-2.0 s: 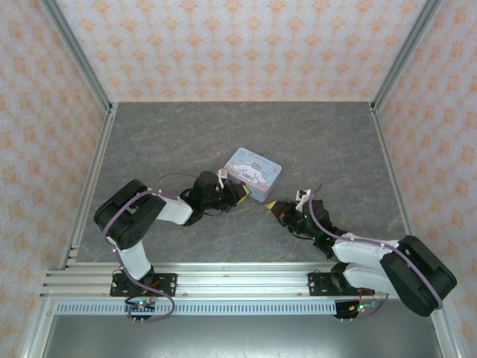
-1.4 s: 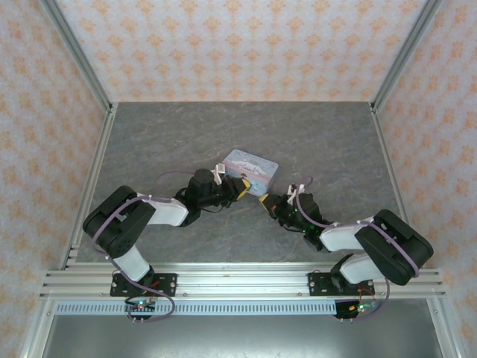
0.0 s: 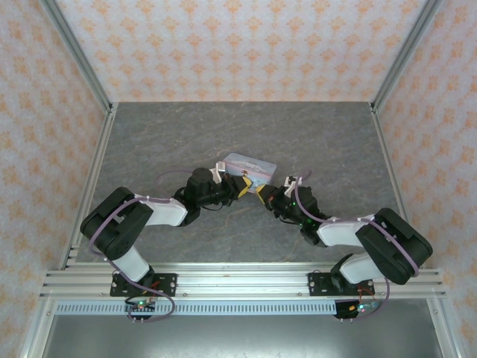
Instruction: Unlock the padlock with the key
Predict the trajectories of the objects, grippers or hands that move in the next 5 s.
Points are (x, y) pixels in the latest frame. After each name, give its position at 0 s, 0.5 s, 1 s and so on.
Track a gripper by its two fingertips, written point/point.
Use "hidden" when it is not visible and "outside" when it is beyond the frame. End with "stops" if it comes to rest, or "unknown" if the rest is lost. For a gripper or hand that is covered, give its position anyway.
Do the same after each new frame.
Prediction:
light blue cartoon tin box: (249, 174) (249, 173) (249, 173) (249, 173) (249, 173) (248, 172) (243, 169) (242, 169) (242, 168) stops
small blue padlock: (248, 182) (247, 181) (247, 181) (247, 181) (247, 181) (247, 181) (245, 177) (245, 175) stops
small silver key: (254, 185) (253, 185) (253, 185) (253, 185) (253, 185) (253, 184) (251, 181) (251, 178) (252, 176) stops
robot's left gripper: (250, 185)/(250, 184) (249, 184)/(250, 183) (249, 184)/(250, 183) (249, 185)/(249, 184) (249, 185)/(250, 184) (250, 184)/(250, 183) (247, 181)/(247, 180) (248, 179)/(248, 178) stops
robot's right gripper: (258, 189)/(258, 189) (256, 187)/(256, 187) (256, 187)/(256, 187) (256, 187)/(256, 187) (256, 186)/(256, 186) (256, 186)/(256, 186) (252, 182)/(252, 182) (254, 179)/(254, 179) (253, 177)/(253, 177) stops

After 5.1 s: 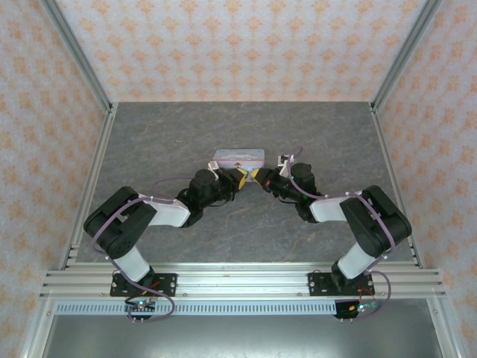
light blue cartoon tin box: (239, 166) (240, 166) (241, 173) (241, 175) (241, 175) (241, 174) (239, 179) (239, 180) (240, 181) (242, 180) (243, 179)
small blue padlock: (244, 172) (244, 172) (245, 179) (244, 182) (245, 181) (245, 181) (243, 187) (242, 190) stops
small silver key: (250, 174) (251, 174) (252, 181) (251, 184) (251, 183) (250, 183) (248, 190) (248, 194) stops
robot's left gripper: (247, 176)/(247, 175) (247, 175)/(247, 174) (248, 181)/(249, 180) (247, 185)/(247, 184) (248, 184)/(248, 183) (248, 183)/(248, 182) (244, 192)/(245, 192) stops
robot's right gripper: (252, 174)/(252, 174) (252, 173)/(252, 173) (254, 180)/(254, 180) (253, 184)/(253, 184) (253, 183)/(253, 183) (252, 182)/(252, 182) (251, 185)/(251, 189) (256, 181)/(257, 188) (255, 184)/(256, 190) (254, 190)/(255, 196) (254, 192)/(254, 195)

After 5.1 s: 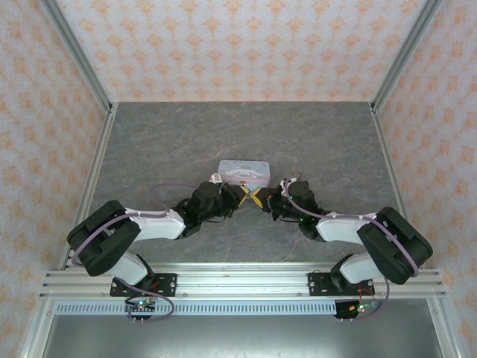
light blue cartoon tin box: (244, 178) (244, 177) (244, 178) (243, 178) (244, 179) (244, 180) (244, 180) (244, 180) (245, 182) (251, 186) (255, 185)
small blue padlock: (246, 191) (245, 191) (245, 193) (241, 193) (241, 193) (241, 192) hidden hidden (243, 198) (248, 206) (251, 208)
small silver key: (250, 196) (249, 197) (249, 199) (247, 200) hidden hidden hidden hidden (246, 206) (249, 214) (250, 215)
robot's left gripper: (247, 193)/(247, 192) (246, 193)/(246, 193) (246, 195)/(246, 195) (241, 194)/(241, 194) (243, 193)/(244, 192) (244, 195)/(244, 195) (244, 195)/(244, 195) (243, 195)/(243, 194) (243, 198)/(243, 198) (250, 210)/(251, 210) (240, 212)/(250, 205)
robot's right gripper: (253, 194)/(253, 194) (251, 194)/(251, 194) (250, 189)/(253, 198) (260, 199)/(268, 204) (254, 206)/(263, 202) (250, 207)/(258, 201) (243, 202)/(250, 197) (246, 199)/(249, 197) (254, 206)/(268, 202) (250, 207)/(263, 210) (257, 203)/(269, 208)

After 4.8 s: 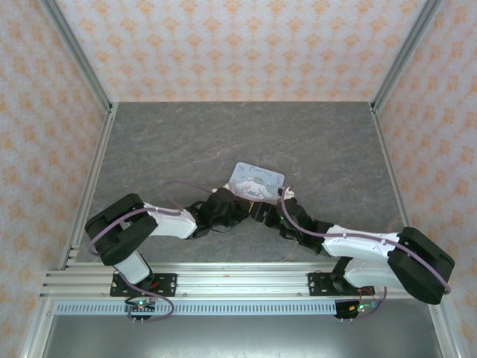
light blue cartoon tin box: (256, 186) (255, 185) (251, 178) (247, 173) (247, 173) (248, 173) (249, 173) (251, 174) (253, 174) (255, 175) (257, 175)
small blue padlock: (250, 207) (252, 209) (254, 202) (253, 198) (254, 198) (255, 198) (256, 198) (258, 198) (260, 197) stops
small silver key: (250, 215) (250, 215) (250, 213) (252, 207) (252, 206) (253, 206) (253, 206) (253, 205) (254, 205) stops
robot's left gripper: (251, 210)/(253, 208) (233, 208)/(248, 199) (214, 200)/(234, 191) (216, 190)/(238, 182) (215, 187)/(237, 179) (214, 186)/(236, 178) (212, 186)/(235, 179) (211, 179)/(238, 178) (211, 177)/(237, 175) (214, 179)/(240, 176) (217, 181)/(243, 178)
robot's right gripper: (253, 206)/(265, 210) (258, 202)/(270, 207) (262, 188)/(274, 195) (263, 192)/(273, 197) (259, 199)/(267, 201) (252, 199)/(259, 199) (257, 199)/(257, 199) (259, 200)/(259, 200) stops

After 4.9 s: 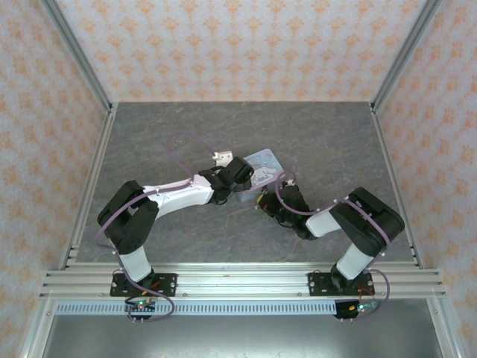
small blue padlock: (262, 197) (267, 194) (272, 188) (275, 183) (277, 181) (283, 186) (290, 199) (297, 210) stops
small silver key: (257, 206) (262, 203) (267, 198) (270, 193) (273, 191) (279, 195) (287, 206) (294, 216) stops
robot's left gripper: (217, 181)/(243, 178) (219, 181)/(244, 177) (221, 182)/(246, 178) (223, 182)/(248, 178) (223, 182)/(249, 178) (223, 181)/(249, 178) (218, 184)/(245, 183) (203, 174)/(231, 172) (157, 163)/(188, 160) (130, 170)/(158, 161) (133, 166)/(161, 159)
robot's right gripper: (261, 199)/(261, 199) (267, 196)/(267, 197) (271, 191)/(271, 191) (274, 189)/(274, 189) (277, 180)/(277, 180) (281, 193)/(281, 193) (293, 207)/(293, 208) (299, 200)/(313, 216) (325, 163)/(345, 181) (337, 165)/(361, 179) (337, 165)/(363, 177)

